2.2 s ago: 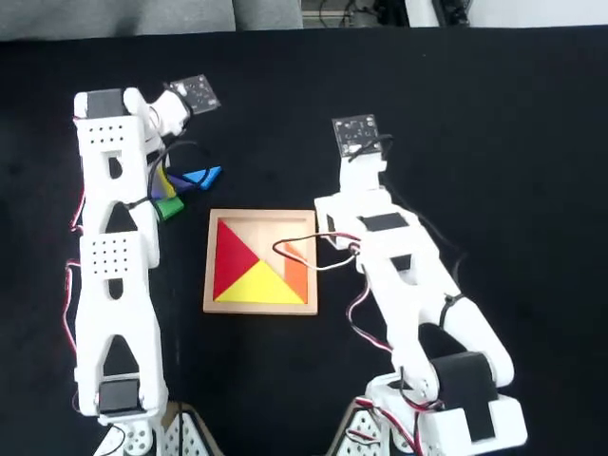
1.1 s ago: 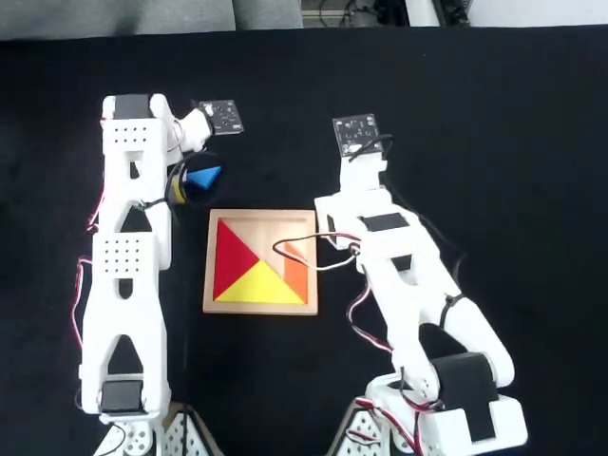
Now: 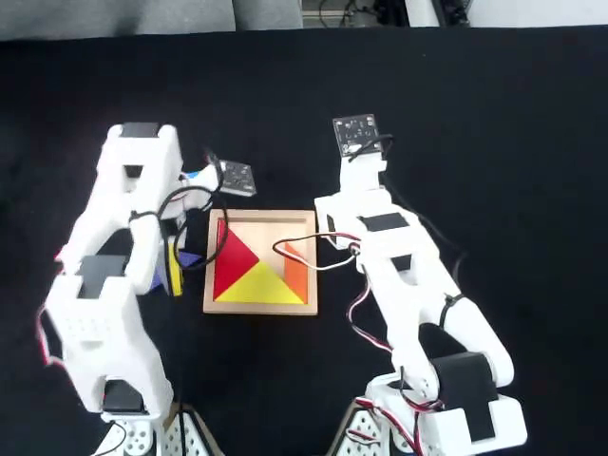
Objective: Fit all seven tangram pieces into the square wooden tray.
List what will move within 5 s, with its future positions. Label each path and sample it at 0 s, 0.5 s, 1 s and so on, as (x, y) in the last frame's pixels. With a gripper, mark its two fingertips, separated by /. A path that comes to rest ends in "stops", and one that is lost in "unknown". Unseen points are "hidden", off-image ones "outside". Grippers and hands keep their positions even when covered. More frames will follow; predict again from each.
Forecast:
purple triangle: (173, 265) (173, 265) (174, 264) (174, 264) (174, 264) (174, 264) (174, 264) (174, 264) (176, 265) hidden (289, 242)
left gripper: (178, 294)/(160, 281) (187, 282)/(161, 263) (194, 273)/(161, 249) (192, 277)/(161, 250) (189, 280)/(161, 251) (188, 281)/(161, 252) (188, 281)/(162, 252) (187, 280)/(163, 253) (187, 278)/(165, 253) (202, 281)/(194, 255) (263, 263)/(261, 237)
right gripper: (353, 224)/(367, 222) (353, 224)/(367, 222) (353, 224)/(367, 222) (353, 224)/(367, 222) (353, 224)/(367, 222) (353, 224)/(367, 222) (353, 224)/(367, 222) (353, 224)/(367, 222) (353, 224)/(367, 222) (353, 224)/(367, 222) (386, 219)/(399, 220)

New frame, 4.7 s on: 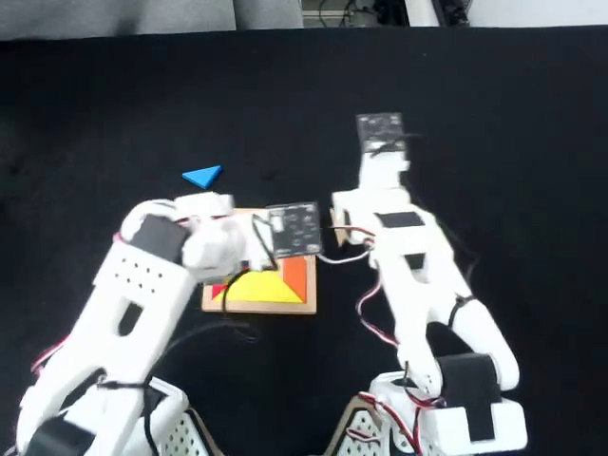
purple triangle: hidden (289, 242) (292, 230) (290, 235) (288, 230) (286, 223) (285, 233) stops
left gripper: (237, 277)/(234, 251) (279, 254)/(279, 228) (283, 237)/(282, 214) (286, 243)/(283, 219) (286, 239)/(281, 215) (284, 232)/(278, 207) (285, 239)/(279, 215) (278, 243)/(273, 219) (265, 245)/(262, 220) (253, 247)/(251, 221) (258, 243)/(256, 219)
right gripper: (369, 221)/(382, 221) (397, 218)/(410, 219) (399, 219)/(412, 221) (406, 218)/(419, 221) stops

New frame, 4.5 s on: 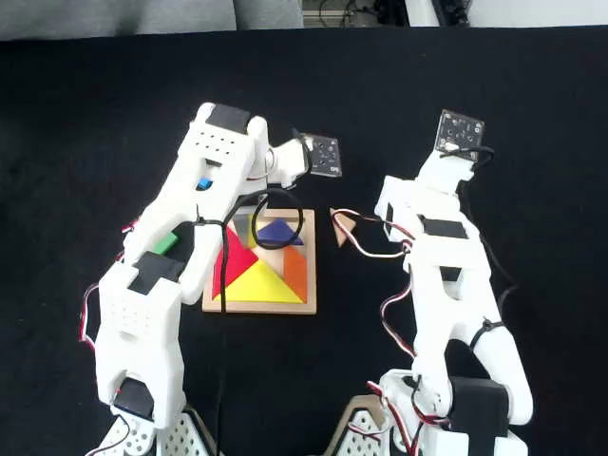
left gripper: (253, 247)/(251, 221) (258, 243)/(256, 219) (263, 239)/(260, 217) (269, 235)/(265, 215) (278, 242)/(274, 220) (284, 245)/(279, 222) (272, 219)/(260, 202) (231, 215)/(212, 205) (190, 216)/(171, 214) (167, 208)/(150, 212) (162, 203)/(145, 209)
right gripper: (408, 219)/(421, 223) (407, 219)/(420, 223) (406, 219)/(419, 223) (405, 219)/(418, 223) (405, 219)/(418, 223) (405, 219)/(418, 223) (404, 219)/(417, 223) (400, 219)/(414, 223) (385, 215)/(399, 216) (361, 214)/(378, 212) (345, 220)/(367, 216)

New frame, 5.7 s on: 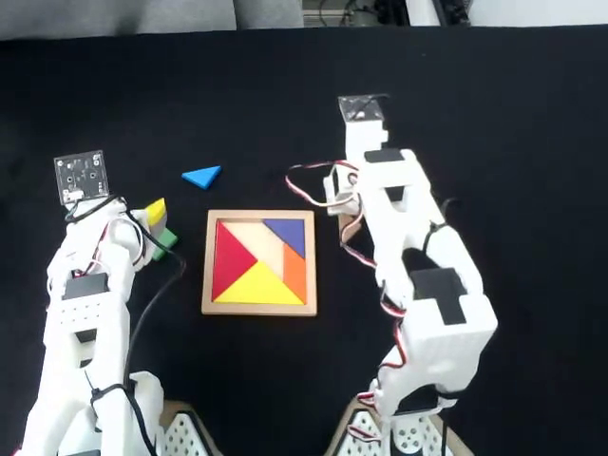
small tan triangle: (349, 225) (348, 227) (347, 227) (343, 236) (345, 242) (347, 243) (347, 241) (348, 236) (353, 232) hidden hidden
right gripper: (348, 215)/(372, 211) (325, 224)/(350, 217) (351, 215)/(376, 210) (337, 226)/(363, 216) (338, 234)/(365, 223) (350, 248)/(375, 235) (350, 246)/(375, 234) (350, 241)/(377, 230) (351, 241)/(378, 231) (347, 248)/(374, 234) (351, 244)/(378, 231)

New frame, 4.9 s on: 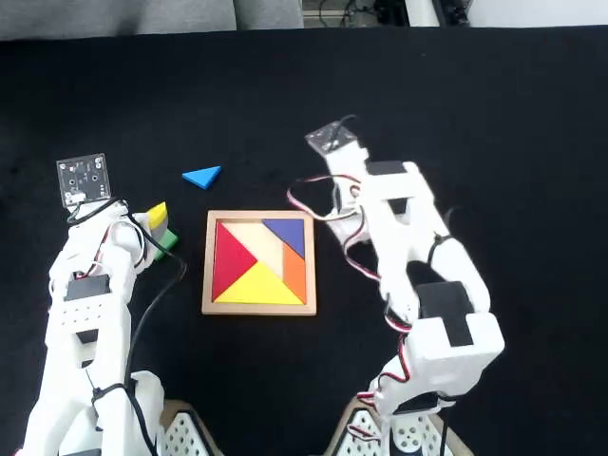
small tan triangle: hidden hidden hidden hidden (358, 218) hidden hidden hidden (375, 226) (377, 232) (377, 236)
right gripper: (347, 246)/(374, 233) (359, 234)/(385, 225) (353, 221)/(380, 215) (344, 219)/(372, 212) (343, 231)/(372, 221) (349, 237)/(377, 226) (351, 229)/(380, 220) (354, 221)/(383, 214) (357, 221)/(387, 215) (363, 235)/(391, 229) (362, 239)/(392, 234)

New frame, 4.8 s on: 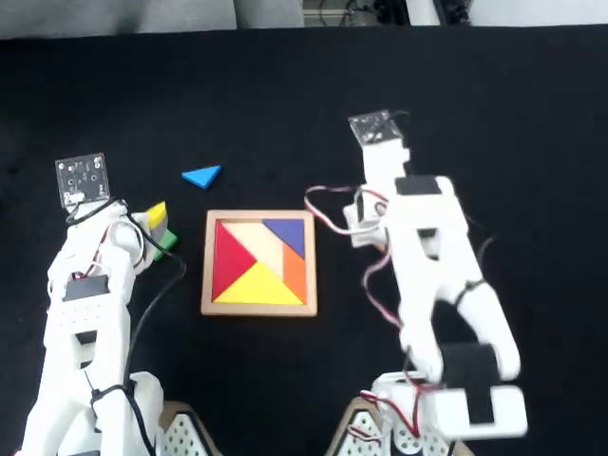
right gripper: (366, 243)/(394, 237) (356, 234)/(389, 230) (356, 237)/(389, 233) (356, 237)/(389, 233) (356, 234)/(389, 231) (356, 232)/(389, 228) (357, 231)/(390, 227) (357, 235)/(389, 229) (358, 238)/(389, 230) (359, 241)/(389, 230) (361, 242)/(390, 231)

